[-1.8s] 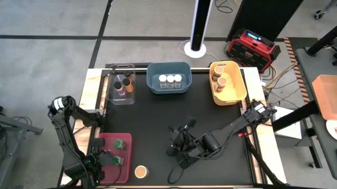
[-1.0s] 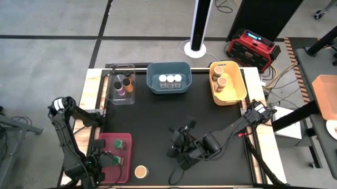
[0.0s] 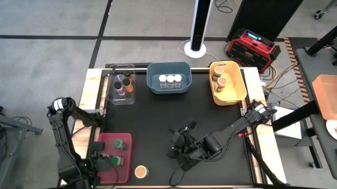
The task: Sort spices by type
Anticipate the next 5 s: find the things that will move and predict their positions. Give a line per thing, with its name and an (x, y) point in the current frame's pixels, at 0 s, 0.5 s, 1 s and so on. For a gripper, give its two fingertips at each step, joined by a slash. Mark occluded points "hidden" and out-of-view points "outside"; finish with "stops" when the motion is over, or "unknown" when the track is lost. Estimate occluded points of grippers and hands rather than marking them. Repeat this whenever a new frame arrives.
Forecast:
left gripper: (106, 164)/(107, 152) (111, 160)/(111, 152) (116, 157)/(116, 152) (121, 153)/(120, 152) stops
right gripper: (168, 130)/(170, 128) (162, 142)/(163, 141) (155, 155)/(155, 153) (148, 168)/(148, 165) (143, 175)/(143, 165) (140, 178)/(141, 164) (140, 178)/(141, 163) (140, 178)/(141, 163) (139, 178)/(141, 163) stops

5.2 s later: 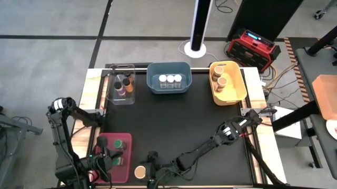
wooden-lidded spice jar: (141, 172) (143, 169) (147, 165) (160, 150) (193, 107) (214, 89) (216, 86) (214, 83) (225, 83) (237, 83) (229, 86)
left gripper: (123, 153)/(123, 152) (128, 154)/(127, 153) (134, 155)/(133, 153) (146, 149)/(146, 148) (150, 136)/(149, 134) (150, 128)/(149, 127) (153, 119)/(152, 117) (157, 109)/(156, 107) stops
right gripper: (138, 175)/(141, 165) (140, 173)/(143, 163) (144, 169)/(146, 159) (156, 154)/(159, 144) (186, 112)/(193, 104) (208, 95)/(214, 87) (211, 92)/(215, 83) (210, 90)/(211, 80) (221, 90)/(222, 80) (231, 89)/(234, 80) (224, 92)/(227, 82)

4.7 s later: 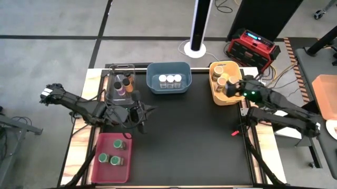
wooden-lidded spice jar: (231, 85) (228, 86) (225, 88) (225, 90) (224, 92) (223, 93) (228, 90) (235, 87) (232, 89) (231, 90) (230, 91)
right gripper: (225, 91)/(228, 81) (223, 92)/(226, 83) (220, 94)/(222, 85) (220, 96)/(223, 86) (219, 98)/(222, 89) (218, 98)/(221, 89) (222, 95)/(226, 87) (228, 92)/(232, 83) (225, 94)/(229, 86) (224, 96)/(228, 86) (221, 97)/(225, 86)

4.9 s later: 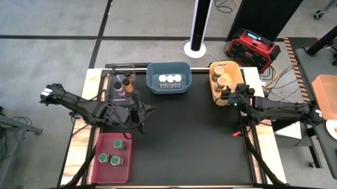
left gripper: (157, 108)/(157, 106) (157, 108)/(157, 106) (153, 107)/(152, 106) (142, 106)/(141, 104) (131, 105)/(131, 104) (130, 108)/(129, 106) (133, 110)/(132, 108) (134, 110)/(134, 109) stops
right gripper: (223, 98)/(227, 86) (213, 93)/(216, 85) (208, 93)/(210, 87) (209, 98)/(210, 92) (216, 102)/(217, 97) (220, 107)/(220, 104) (214, 110)/(214, 108) (211, 111)/(211, 109) (211, 111)/(211, 109) (211, 114)/(211, 111) (212, 116)/(211, 114)

